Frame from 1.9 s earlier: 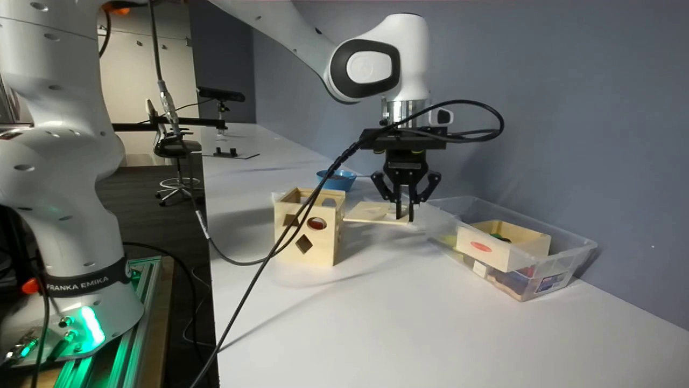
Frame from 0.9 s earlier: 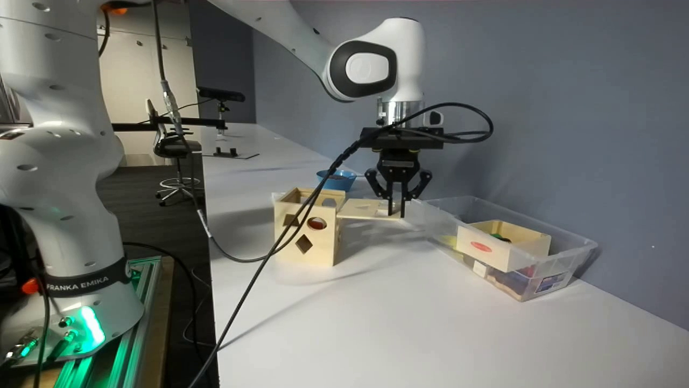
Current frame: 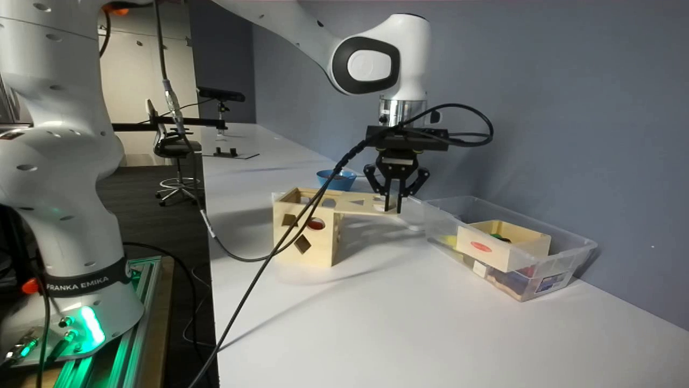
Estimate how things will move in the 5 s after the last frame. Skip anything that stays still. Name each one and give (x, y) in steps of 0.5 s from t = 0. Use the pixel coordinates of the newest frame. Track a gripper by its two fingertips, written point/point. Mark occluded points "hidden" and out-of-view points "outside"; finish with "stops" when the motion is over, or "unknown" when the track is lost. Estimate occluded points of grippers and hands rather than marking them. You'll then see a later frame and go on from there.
wooden lid with shape cutouts: (360, 205) (360, 207) (360, 208) (360, 208) (357, 207) (351, 205) (345, 203) (338, 201) (332, 200) (327, 200) (325, 200)
gripper: (398, 212)/(388, 211) (397, 215)/(387, 214) (396, 218)/(386, 217) (396, 218)/(386, 217) (395, 216)/(386, 215) (390, 215)/(381, 214) (382, 213)/(373, 212) (375, 209)/(366, 209) (365, 206)/(357, 206) (361, 208)/(353, 207) (358, 208)/(349, 207)

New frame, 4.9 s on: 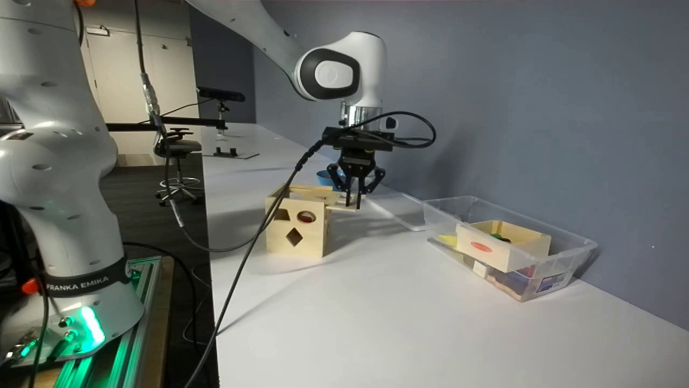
wooden shape sorter box: (299, 220) (298, 218) (297, 215) (297, 213) (297, 211) (301, 210) (305, 210) stops
gripper: (358, 208)/(350, 207) (357, 206)/(348, 205) (356, 206)/(348, 205) (354, 204)/(346, 203) (351, 200)/(343, 199) (356, 207)/(348, 205) (354, 205)/(347, 203) (360, 198)/(338, 192) (381, 195)/(346, 189) (400, 209)/(362, 203) (398, 210)/(363, 203)

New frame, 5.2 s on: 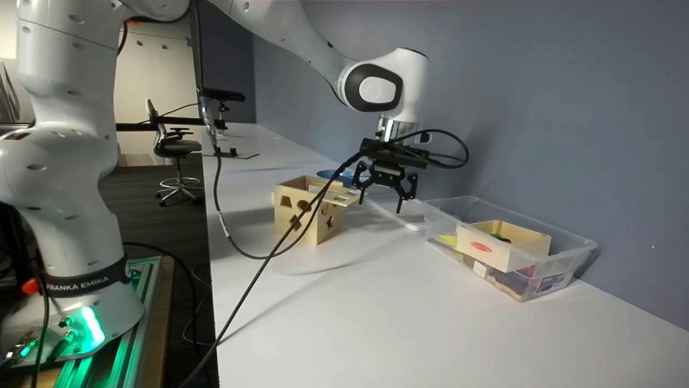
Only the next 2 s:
wooden lid with shape cutouts: (335, 194) (329, 193) (315, 189) (311, 187) (308, 185)
gripper: (397, 212)/(363, 204) (388, 210)/(356, 201) (376, 205)/(346, 195) (366, 199)/(338, 190) (380, 199)/(349, 191)

